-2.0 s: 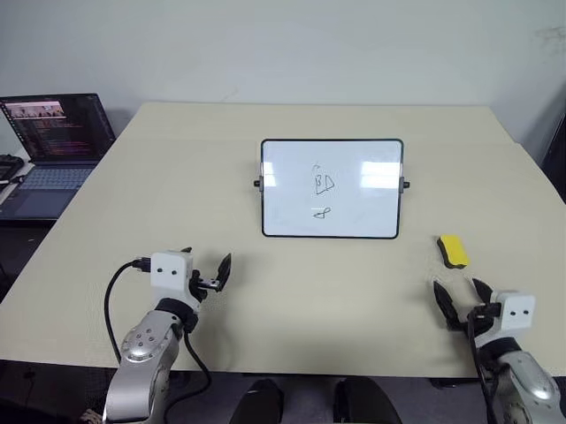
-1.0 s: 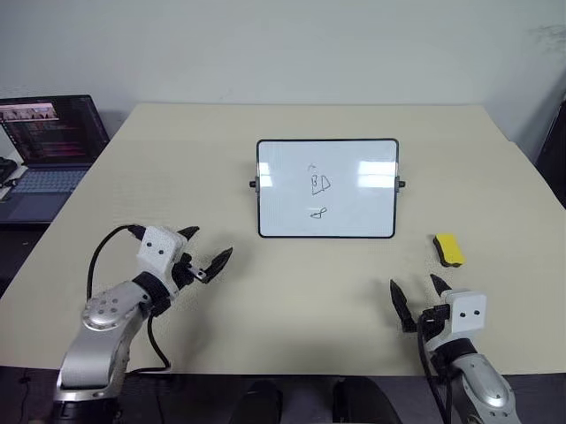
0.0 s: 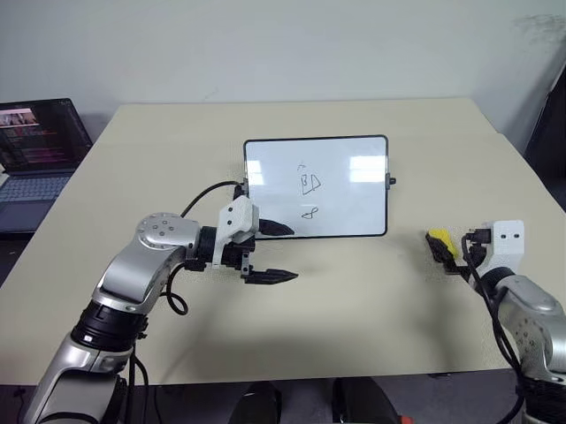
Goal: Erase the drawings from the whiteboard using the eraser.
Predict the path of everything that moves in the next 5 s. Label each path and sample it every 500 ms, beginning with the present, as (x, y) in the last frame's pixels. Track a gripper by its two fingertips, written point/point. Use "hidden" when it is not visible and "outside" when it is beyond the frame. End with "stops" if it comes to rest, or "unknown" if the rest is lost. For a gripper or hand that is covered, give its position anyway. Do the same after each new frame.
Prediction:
yellow and black eraser: (441, 245) (441, 245) (444, 245) (436, 233) (367, 188) (315, 157) hidden hidden hidden hidden hidden
left gripper: (294, 232)/(298, 276) (301, 237)/(304, 281) (301, 241)/(304, 284) (282, 236)/(291, 274) (257, 212)/(276, 243) (244, 197)/(268, 223) (242, 193)/(267, 219) stops
right gripper: (425, 233)/(467, 232) (424, 233)/(465, 232) (430, 233)/(457, 231) (421, 224)/(445, 222) (352, 185)/(371, 174) (299, 157)/(316, 144) (290, 157)/(307, 145) (276, 173)/(294, 163) (287, 164)/(304, 154) (276, 183)/(294, 172) (293, 166)/(310, 155)

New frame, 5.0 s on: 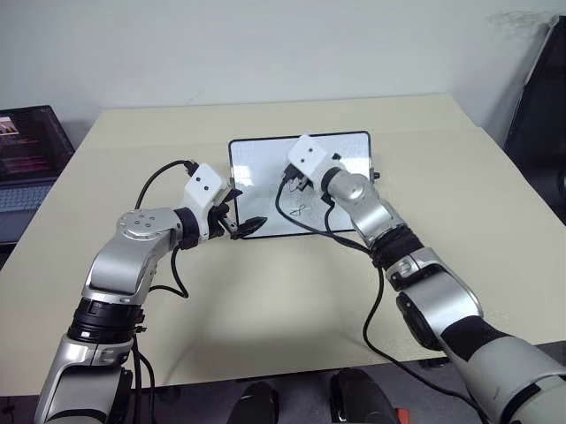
yellow and black eraser: hidden hidden hidden (304, 182) (345, 201) (370, 250) (327, 198) (306, 203) (284, 208) (305, 177) (301, 184)
left gripper: (243, 193)/(267, 218) (243, 193)/(267, 218) (244, 193)/(268, 219) (244, 195)/(269, 221) (215, 197)/(245, 214) (205, 202)/(238, 217) (208, 196)/(240, 215) (204, 196)/(236, 215) stops
right gripper: (293, 166)/(310, 155) (289, 174)/(307, 163) (279, 178)/(296, 168) (292, 183)/(309, 170) (325, 198)/(343, 185) (351, 246)/(365, 232) (310, 194)/(325, 180) (290, 200)/(304, 186) (270, 206)/(283, 193) (293, 177)/(307, 164) (288, 183)/(302, 171)

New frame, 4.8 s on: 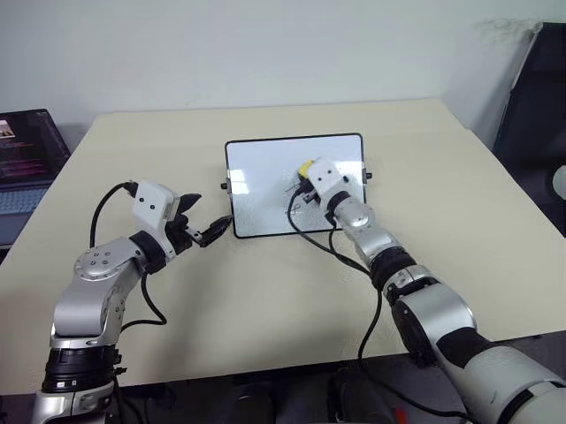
yellow and black eraser: (310, 174) (287, 200) hidden (320, 178) (348, 184) (348, 206) (335, 203) (321, 189) (311, 196) (310, 189) (295, 207)
right gripper: (297, 173)/(311, 161) (275, 199)/(289, 186) (290, 191)/(304, 179) (305, 179)/(321, 168) (333, 180)/(351, 170) (331, 202)/(348, 190) (318, 201)/(333, 186) (304, 187)/(317, 172) (296, 195)/(308, 181) (297, 189)/(309, 175) (282, 209)/(292, 194)

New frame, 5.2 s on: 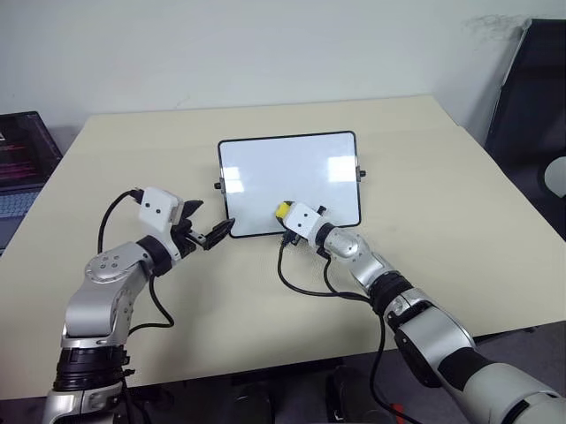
yellow and black eraser: (289, 215) (288, 213) (287, 209) (302, 200) (303, 202) (300, 209) (310, 198) (300, 222) (313, 178) (294, 210) (300, 198)
right gripper: (276, 216)/(286, 201) (275, 214)/(284, 199) (273, 209)/(283, 195) (289, 201)/(299, 186) (290, 203)/(300, 189) (287, 210)/(295, 196) (297, 199)/(307, 185) (287, 223)/(294, 209) (300, 178)/(311, 164) (281, 212)/(288, 197) (287, 201)/(295, 185)

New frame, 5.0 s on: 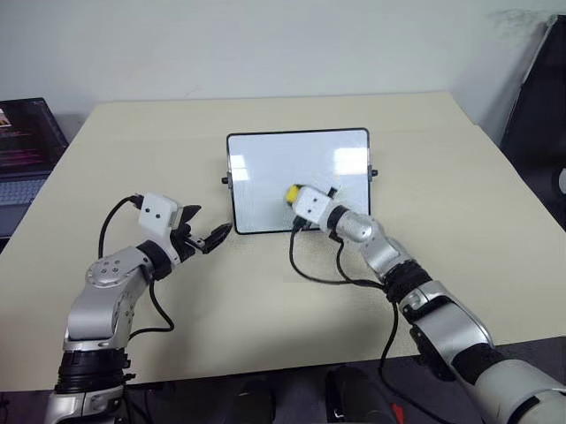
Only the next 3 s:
yellow and black eraser: (300, 198) (310, 210) (372, 220) (426, 240) (421, 243) stops
left gripper: (201, 206)/(232, 223) (229, 210)/(255, 235) (281, 225)/(291, 262) (317, 233)/(317, 275) (331, 228)/(332, 271) (288, 208)/(304, 242) (233, 195)/(264, 217)
right gripper: (287, 201)/(295, 185) (296, 212)/(306, 197) (357, 218)/(374, 207) (412, 232)/(434, 227) (402, 231)/(432, 228) (394, 222)/(435, 217) (395, 215)/(435, 207)

